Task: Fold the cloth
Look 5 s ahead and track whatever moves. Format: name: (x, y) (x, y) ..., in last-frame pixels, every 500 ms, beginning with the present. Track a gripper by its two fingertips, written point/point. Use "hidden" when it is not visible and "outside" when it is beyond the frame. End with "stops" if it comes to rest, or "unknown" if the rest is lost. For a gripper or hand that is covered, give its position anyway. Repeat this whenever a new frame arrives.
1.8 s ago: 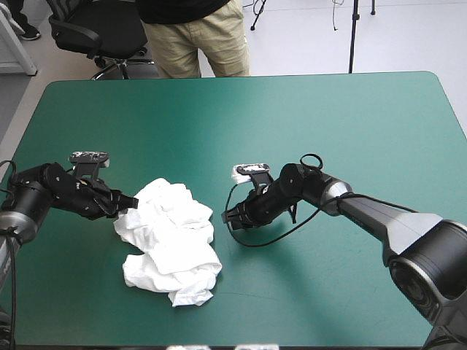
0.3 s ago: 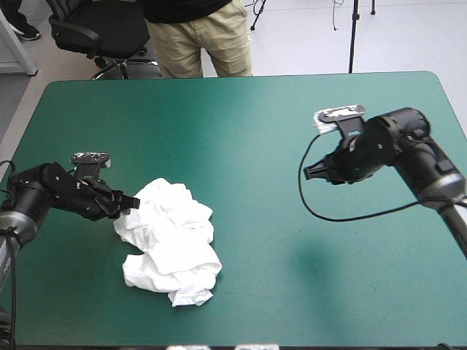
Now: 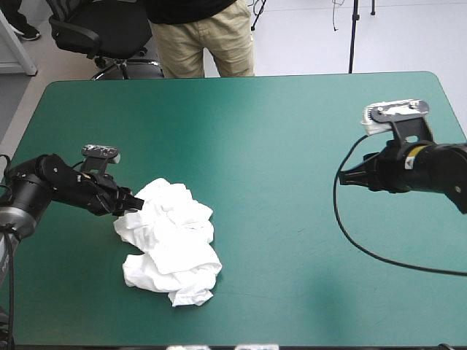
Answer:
white T-shirt: (171, 241) (171, 241) (171, 242) (184, 247) (212, 259) (230, 264) stops
left gripper: (132, 211)/(118, 216) (162, 218)/(148, 227) (181, 228)/(172, 236) (193, 239)/(189, 242) (219, 248)/(216, 250) (242, 246)/(226, 258) (247, 222)/(224, 239) (207, 210)/(190, 222) (199, 219)/(189, 228) (196, 224)/(192, 228) (196, 225)/(192, 227)
right gripper: (366, 158)/(373, 190) (370, 159)/(377, 191) (372, 159)/(379, 192) (372, 159)/(379, 192) (372, 159)/(379, 192) (372, 159)/(379, 192) (372, 159)/(379, 192) (371, 159)/(378, 192) (369, 159)/(376, 192) (334, 168)/(344, 198) (276, 200)/(289, 224)

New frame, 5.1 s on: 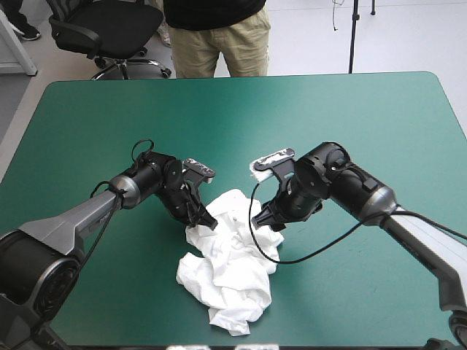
white T-shirt: (231, 261) (231, 261) (231, 261) (231, 224) (223, 152) (209, 79) (208, 117) (215, 186) (218, 196) (220, 207) (220, 207)
left gripper: (196, 225)/(192, 227) (196, 225)/(192, 227) (196, 225)/(192, 227) (181, 173)/(178, 176) (141, 87)/(138, 90) (97, 14)/(93, 17) outside (155, 100)/(150, 105) (172, 115)/(163, 122) (189, 129)/(176, 138) (142, 113)/(134, 137)
right gripper: (264, 207)/(277, 230) (264, 219)/(272, 233) (264, 230)/(267, 236) (296, 190)/(298, 194) (340, 116)/(343, 120) (372, 51)/(375, 56) outside (340, 105)/(343, 112) (328, 116)/(333, 126) (316, 126)/(323, 141) (344, 109)/(350, 133)

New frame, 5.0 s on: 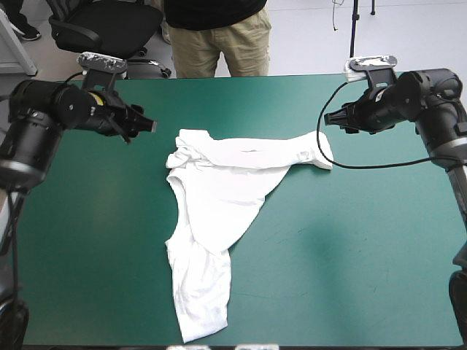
white T-shirt: (220, 207) (220, 207) (220, 207) (220, 207) (221, 207) (221, 207) (221, 207) (221, 207) (220, 178) (220, 143) (219, 107)
left gripper: (142, 112)/(134, 136) (147, 167)/(136, 192) (187, 242)/(175, 267) (195, 272)/(185, 297) (195, 280)/(188, 290) (194, 282)/(190, 287) (193, 283)/(190, 287) (193, 283)/(190, 287) (161, 216)/(158, 220) (120, 133)/(117, 137) (80, 52)/(77, 56)
right gripper: (344, 109)/(350, 133) (348, 111)/(355, 136) (350, 111)/(357, 136) (350, 111)/(358, 136) (350, 114)/(358, 138) (330, 128)/(336, 149) (316, 138)/(322, 156) (315, 153)/(318, 161) (334, 118)/(337, 123) (358, 71)/(361, 76) (381, 25)/(384, 29)

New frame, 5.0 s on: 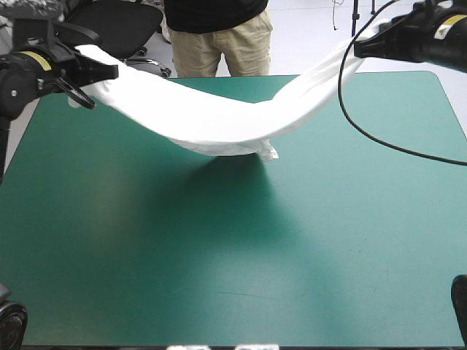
white T-shirt: (219, 108) (209, 77) (221, 114) (243, 191) (240, 195) stops
left gripper: (80, 52)/(77, 56) outside (12, 15)/(9, 20) (121, 129)/(118, 132) (161, 154)/(158, 157) (168, 152)/(164, 155) (170, 140)/(158, 149) (141, 113)/(131, 136) (154, 141)/(144, 156) (155, 151)/(147, 162) (156, 160)/(151, 168)
right gripper: (381, 25)/(384, 29) outside outside (382, 89)/(385, 93) (334, 127)/(337, 131) (324, 134)/(327, 138) (319, 128)/(328, 140) (340, 106)/(348, 129) (346, 101)/(354, 126) (320, 126)/(331, 150) (294, 151)/(307, 174)

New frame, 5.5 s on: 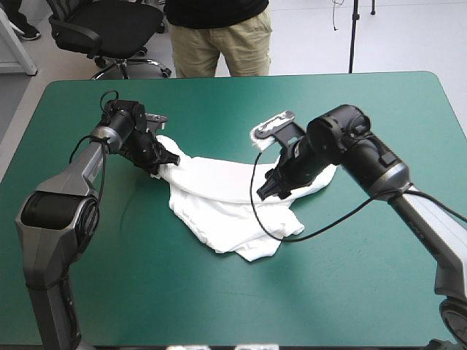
white T-shirt: (239, 192) (239, 192) (239, 192) (240, 192) (241, 189) (248, 165) (243, 113) (265, 102) (276, 165) (273, 185) (270, 187)
left gripper: (157, 170)/(154, 174) (157, 170)/(154, 174) (157, 170)/(154, 174) (156, 170)/(153, 174) (152, 165)/(149, 168) (125, 118)/(122, 122) (82, 31)/(80, 36) outside (132, 86)/(129, 90) (152, 101)/(149, 105) (167, 117)/(159, 125)
right gripper: (268, 176)/(284, 198) (275, 206)/(291, 226) (282, 224)/(292, 236) (287, 224)/(293, 229) (293, 207)/(297, 211) (316, 122)/(319, 126) (366, 36)/(369, 40) outside (353, 83)/(356, 87) (344, 102)/(347, 106) (334, 114)/(342, 123)

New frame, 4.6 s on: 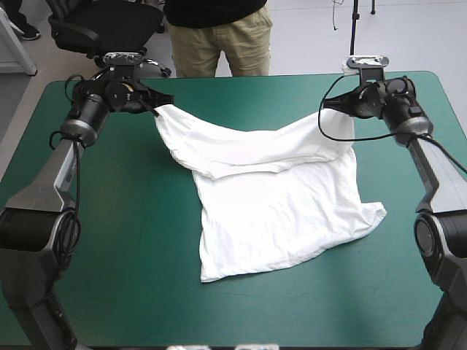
left gripper: (159, 106)/(156, 110) (170, 121)/(160, 130) (153, 101)/(144, 122) (162, 143)/(148, 169) (212, 214)/(199, 240) (228, 247)/(216, 269) (223, 265)/(215, 281) (216, 275)/(212, 278) (216, 275)/(212, 278) (215, 275)/(212, 278) (212, 245)/(208, 249)
right gripper: (341, 109)/(344, 112) (332, 116)/(341, 126) (350, 101)/(357, 122) (373, 92)/(379, 119) (374, 98)/(382, 124) (374, 98)/(382, 124) (374, 98)/(382, 124) (375, 144)/(381, 167) (372, 192)/(375, 209) (371, 207)/(373, 214) (368, 211)/(370, 216)

